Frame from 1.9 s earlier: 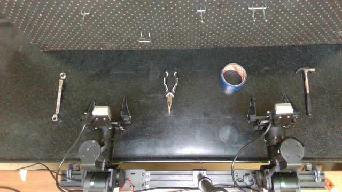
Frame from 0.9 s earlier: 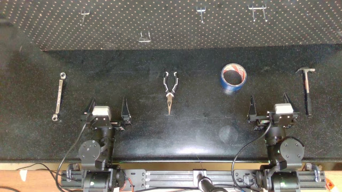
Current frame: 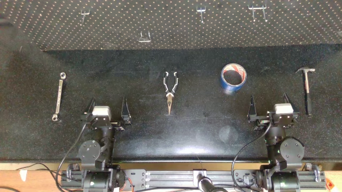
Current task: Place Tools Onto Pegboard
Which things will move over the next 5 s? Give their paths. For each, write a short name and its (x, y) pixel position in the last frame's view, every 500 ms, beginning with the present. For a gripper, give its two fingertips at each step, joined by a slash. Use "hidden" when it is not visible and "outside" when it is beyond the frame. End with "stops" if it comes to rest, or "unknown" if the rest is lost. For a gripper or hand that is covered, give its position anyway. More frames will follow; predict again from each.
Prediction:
silver ring wrench: (59, 97) (59, 97) (59, 97) (59, 97) (59, 97) (59, 97) (59, 97) (59, 97) (54, 92) (46, 84) (37, 77)
left gripper: (94, 98)/(125, 97) (95, 98)/(125, 97) (94, 99)/(125, 99) (81, 101)/(111, 101) (66, 98)/(89, 98) (50, 96)/(67, 96) (53, 96)/(69, 96) (56, 96)/(71, 96) (52, 92)/(65, 92) (44, 85)/(54, 85) (36, 78)/(43, 78)

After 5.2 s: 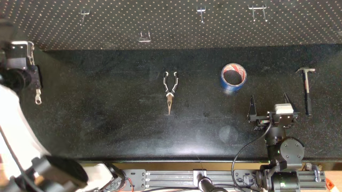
silver ring wrench: (34, 74) (70, 58) (98, 46) (93, 50) (88, 53) (87, 54) (88, 54) (89, 51) (91, 44) (92, 39) (93, 34)
left gripper: (33, 76)/(39, 76) (68, 60)/(75, 60) (96, 48)/(102, 48) (91, 52)/(97, 51) (86, 55)/(93, 54) (85, 56)/(91, 55) (86, 56)/(92, 55) (86, 53)/(93, 52) (88, 48)/(96, 47) (86, 52)/(102, 50) (84, 56)/(108, 53)

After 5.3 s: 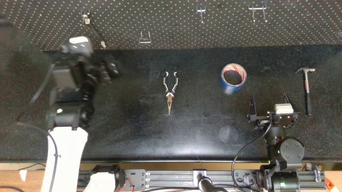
left gripper: (83, 59)/(111, 55) (149, 99)/(174, 100) (163, 88)/(185, 89) (161, 85)/(181, 86) (161, 85)/(180, 85) (161, 85)/(179, 85) (161, 84)/(179, 85) (162, 84)/(179, 84) (162, 84)/(179, 84) (163, 84)/(178, 84) (163, 84)/(176, 84)

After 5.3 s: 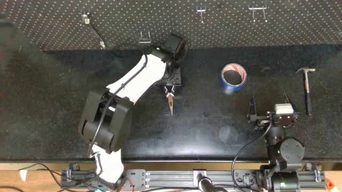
black and white pliers: (170, 92) (150, 89) hidden (129, 50) (131, 44) (131, 37) (132, 36) (136, 36) (141, 37) stops
left gripper: (164, 84)/(175, 84) (143, 80)/(156, 81) (126, 78)/(141, 78) (121, 55)/(136, 54) (123, 33)/(138, 33) (124, 27)/(138, 27) (124, 27)/(139, 26) (129, 27)/(143, 27) (133, 29)/(147, 29) stops

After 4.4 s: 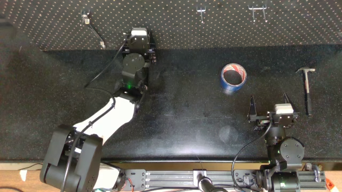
left gripper: (135, 33)/(148, 33) (132, 31)/(146, 31) (132, 30)/(148, 30) (124, 31)/(153, 31) (109, 40)/(140, 40) (93, 79)/(123, 78) (91, 95)/(122, 94) (94, 98)/(124, 97) stops

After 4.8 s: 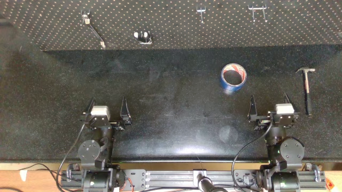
blue tape roll: (233, 77) (233, 77) (233, 77) (233, 77) (233, 77) (231, 71) (227, 60) (223, 49) (215, 36) (208, 26) (206, 22)
right gripper: (252, 95)/(285, 93) (238, 88)/(269, 85) (224, 81)/(252, 78) (217, 79)/(242, 76) (215, 81)/(236, 79) (213, 75)/(229, 73) (211, 65)/(222, 63) (210, 54)/(216, 52) (203, 43)/(208, 41) (196, 34)/(201, 32) (194, 31)/(198, 28)

